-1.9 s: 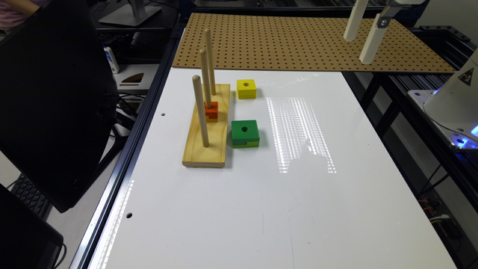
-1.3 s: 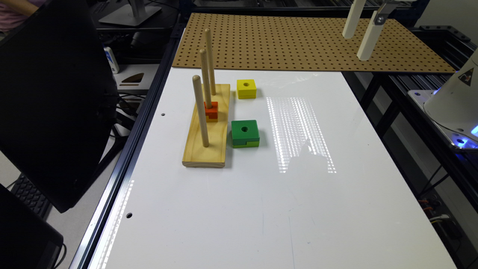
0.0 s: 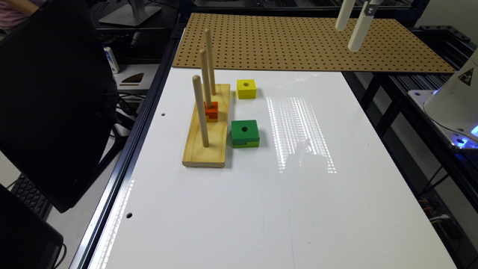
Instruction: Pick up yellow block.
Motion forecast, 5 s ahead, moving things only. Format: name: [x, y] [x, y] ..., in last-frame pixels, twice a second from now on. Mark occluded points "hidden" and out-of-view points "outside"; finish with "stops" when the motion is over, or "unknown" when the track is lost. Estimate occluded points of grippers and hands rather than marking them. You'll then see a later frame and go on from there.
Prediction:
gripper: [344, 45] [336, 46] [318, 45] [314, 45] [302, 40] [289, 40] [277, 37] [270, 35] [264, 45] [257, 56] [257, 65]

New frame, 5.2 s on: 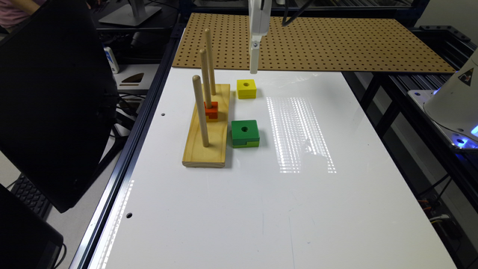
gripper: [257, 68] [257, 77] [256, 80] [254, 81] [252, 89] [253, 93] [253, 94] [252, 95] [248, 96] stops

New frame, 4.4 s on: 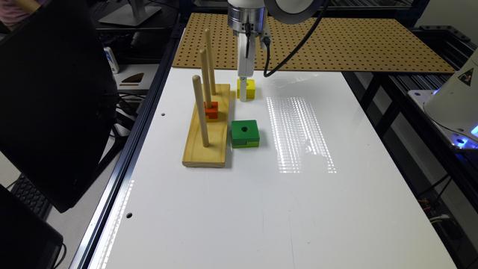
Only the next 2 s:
yellow block: [246, 89] [245, 86] [245, 83] [246, 61] [248, 49]
gripper: [248, 96] [248, 96] [247, 91] [247, 72] [248, 63]

